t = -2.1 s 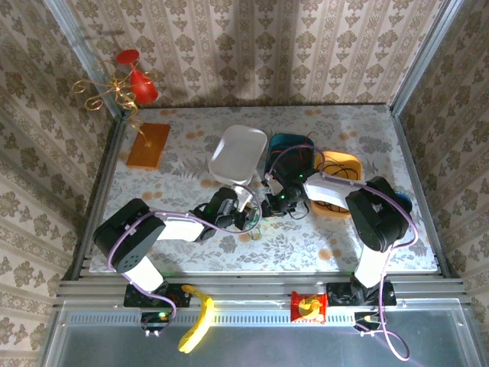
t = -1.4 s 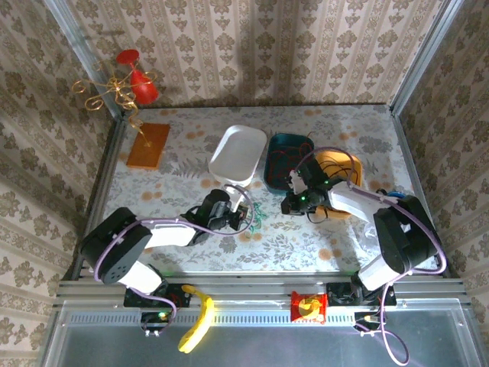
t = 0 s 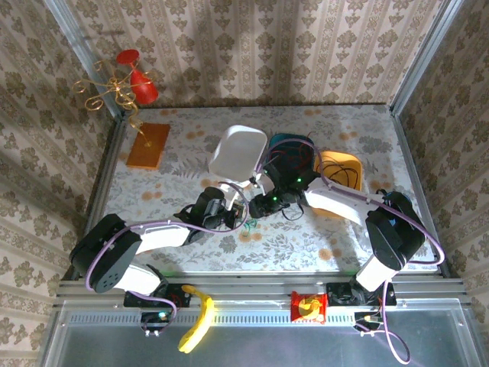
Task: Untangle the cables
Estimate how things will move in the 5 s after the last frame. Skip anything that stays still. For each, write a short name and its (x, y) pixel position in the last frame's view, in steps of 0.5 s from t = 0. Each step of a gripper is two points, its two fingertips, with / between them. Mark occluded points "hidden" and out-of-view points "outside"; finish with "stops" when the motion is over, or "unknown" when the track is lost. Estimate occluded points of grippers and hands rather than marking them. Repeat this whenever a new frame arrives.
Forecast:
thin green cable: (254, 213) (262, 208) (269, 203) (265, 202) (264, 209) (272, 212) (279, 215) stops
thin green cable: (253, 219) (257, 218) (262, 217) (263, 213) (263, 216) (266, 216) (269, 216) (268, 216) (267, 215) stops
robot's right gripper: (248, 212)/(255, 209) (263, 205)/(263, 205) (296, 195)/(296, 195) (303, 194)/(304, 194) (273, 219)/(273, 218) (265, 203)/(272, 199) (269, 199)/(277, 196) (276, 215)/(283, 214) (273, 218)/(281, 216) (267, 217)/(275, 215) (269, 216)/(276, 213)

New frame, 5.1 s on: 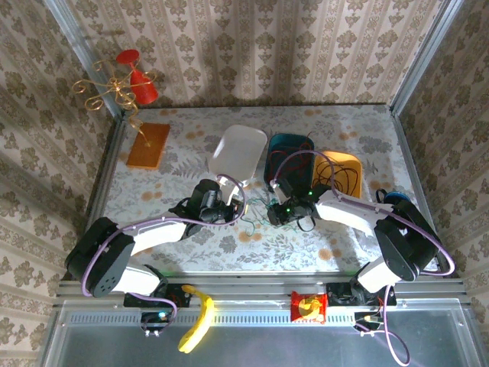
thin green cable: (254, 215) (252, 216) (250, 218) (253, 212) (248, 196) (245, 155) (241, 157) stops
thin green cable: (276, 215) (274, 215) (272, 214) (273, 206) (280, 215) (281, 218) (281, 218) (280, 213) (275, 202) (265, 183) (254, 164)
robot's left gripper: (248, 204)/(248, 205) (245, 204)/(245, 204) (238, 201)/(238, 201) (243, 206)/(243, 206) (230, 190)/(230, 191) (227, 142)/(227, 142) (214, 143)/(230, 143) (250, 189)/(264, 199) (262, 196)/(272, 205) (267, 196)/(267, 196) (242, 171)/(242, 171)
robot's right gripper: (270, 216)/(277, 213) (277, 215)/(277, 215) (272, 211)/(273, 211) (273, 202)/(274, 202) (284, 208)/(285, 208) (285, 211)/(286, 211) (286, 212)/(286, 212) (283, 208)/(283, 208) (279, 198)/(280, 198) (282, 192)/(282, 192) (286, 189)/(294, 189)

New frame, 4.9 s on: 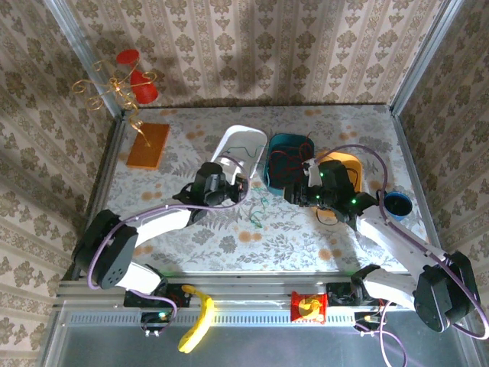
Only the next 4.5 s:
thin green cable: (258, 170) (245, 150) stops
thin green cable: (258, 213) (258, 213) (258, 213) (258, 212) (256, 205) (241, 162) (234, 149) stops
robot's left gripper: (251, 179)/(251, 179) (226, 143)/(236, 144) (236, 172)/(252, 178) (251, 204)/(265, 215) (261, 201)/(262, 202) (237, 151)/(238, 151) (217, 144)/(241, 147) (131, 181)/(160, 171) (133, 185)/(159, 178) (142, 180)/(168, 177)
robot's right gripper: (283, 189)/(291, 189) (288, 197)/(297, 198) (286, 203)/(294, 203) (288, 201)/(297, 201) (288, 201)/(297, 202) (287, 203)/(296, 203) (293, 201)/(303, 202) (320, 177)/(350, 177) (330, 169)/(358, 170) (328, 166)/(355, 166)

